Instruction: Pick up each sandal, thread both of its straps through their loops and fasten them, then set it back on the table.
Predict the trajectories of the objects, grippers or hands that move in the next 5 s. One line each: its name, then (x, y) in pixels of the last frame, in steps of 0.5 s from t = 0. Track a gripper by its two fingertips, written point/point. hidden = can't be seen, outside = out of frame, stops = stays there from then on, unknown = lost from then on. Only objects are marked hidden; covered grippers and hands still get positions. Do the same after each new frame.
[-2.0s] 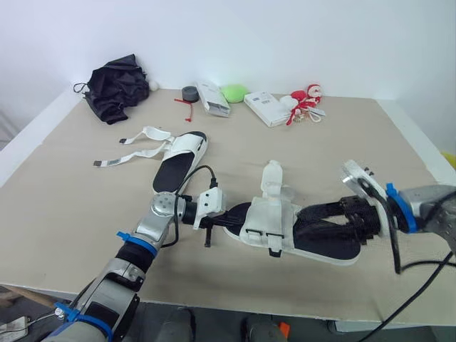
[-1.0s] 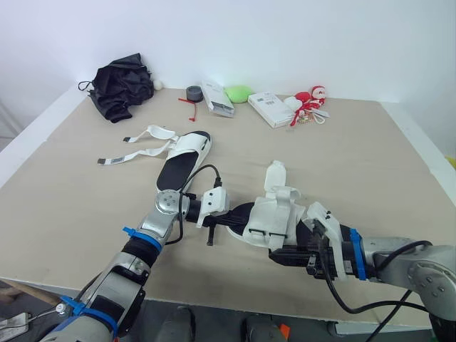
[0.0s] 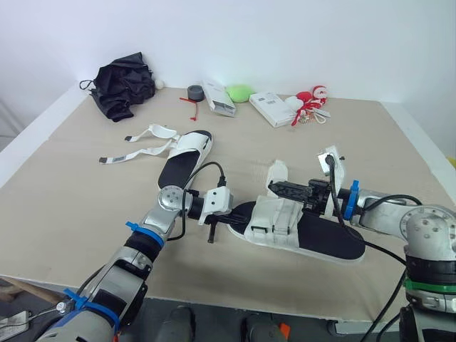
right gripper: (269, 187)/(271, 184) (273, 182)/(275, 180) (269, 177)/(271, 174) (286, 185)/(288, 183) (292, 166)/(294, 165) (275, 172)/(278, 170) (261, 163)/(263, 162) (255, 151)/(258, 149) (254, 144)/(257, 142) (243, 193)/(245, 191) (252, 240)/(245, 212)

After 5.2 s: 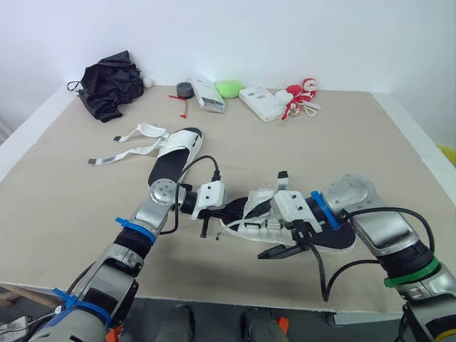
white and black strap sandal: (286, 224) (286, 224) (287, 224) (288, 224) (288, 224) (288, 224) (288, 225) (289, 226) (287, 237) (284, 248) (282, 258)
right gripper: (258, 256)/(246, 217) (264, 224)/(256, 185) (250, 225)/(246, 198) (240, 224)/(240, 208) (245, 220)/(246, 214) (248, 221)/(249, 213) (241, 220)/(241, 202) (240, 219)/(239, 212) (258, 247)/(251, 227) (276, 275)/(264, 242) (294, 302)/(276, 256)

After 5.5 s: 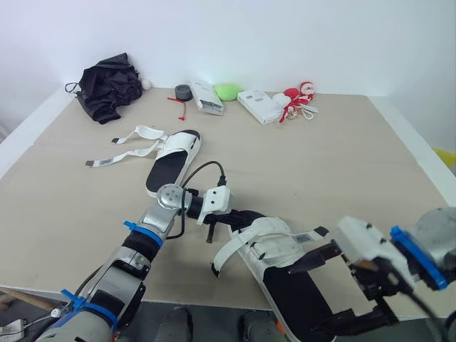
white and black strap sandal: (279, 269) (280, 269) (286, 254) (292, 235) (293, 229) (292, 229) (286, 217) (286, 217) (288, 217) (292, 218) (293, 218)
right gripper: (312, 330)/(289, 271) (305, 285)/(301, 240) (309, 243)/(310, 206) (315, 220)/(312, 185) (317, 233)/(312, 198) (319, 261)/(311, 227) (292, 269)/(302, 244) (267, 267)/(276, 249) (242, 261)/(248, 253) (235, 261)/(238, 257) (242, 244)/(244, 240)

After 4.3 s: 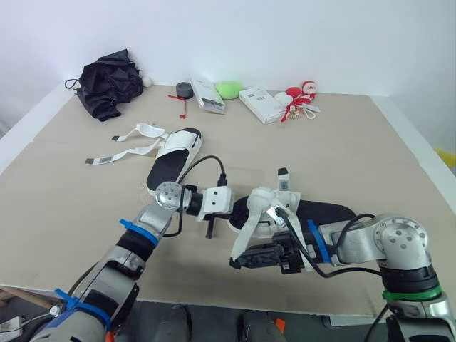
right gripper: (234, 262)/(237, 257) (235, 260)/(238, 256) (252, 219)/(254, 215) (255, 202)/(257, 199) (259, 186)/(260, 182) (262, 176)/(262, 172) (263, 192)/(264, 189) (265, 209)/(265, 206) (267, 216)/(266, 213) (268, 217)/(267, 213) (267, 214)/(266, 208)

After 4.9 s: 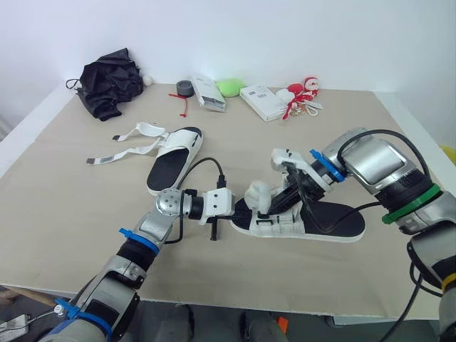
right gripper: (265, 213)/(264, 209) (276, 220)/(272, 204) (270, 208)/(271, 191) (265, 216)/(266, 196) (261, 224)/(261, 202) (254, 214)/(254, 203) (251, 199)/(252, 195) (256, 189)/(258, 186) (264, 200)/(266, 197) (263, 204)/(265, 201) (261, 208)/(264, 206)

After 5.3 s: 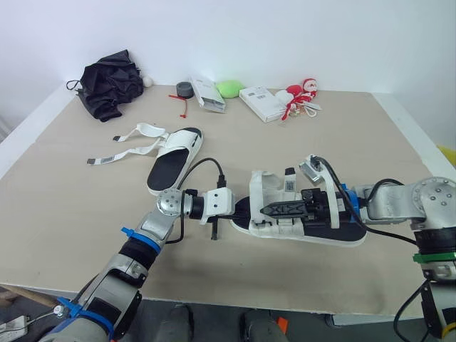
right gripper: (260, 211)/(263, 209) (263, 203)/(266, 201) (263, 206)/(266, 204) (265, 209)/(268, 207) (267, 213)/(270, 211) (267, 216)/(270, 214) (267, 218)/(270, 215) (268, 221)/(269, 218) (268, 224)/(269, 220) (260, 226)/(263, 220) (254, 217)/(257, 213)

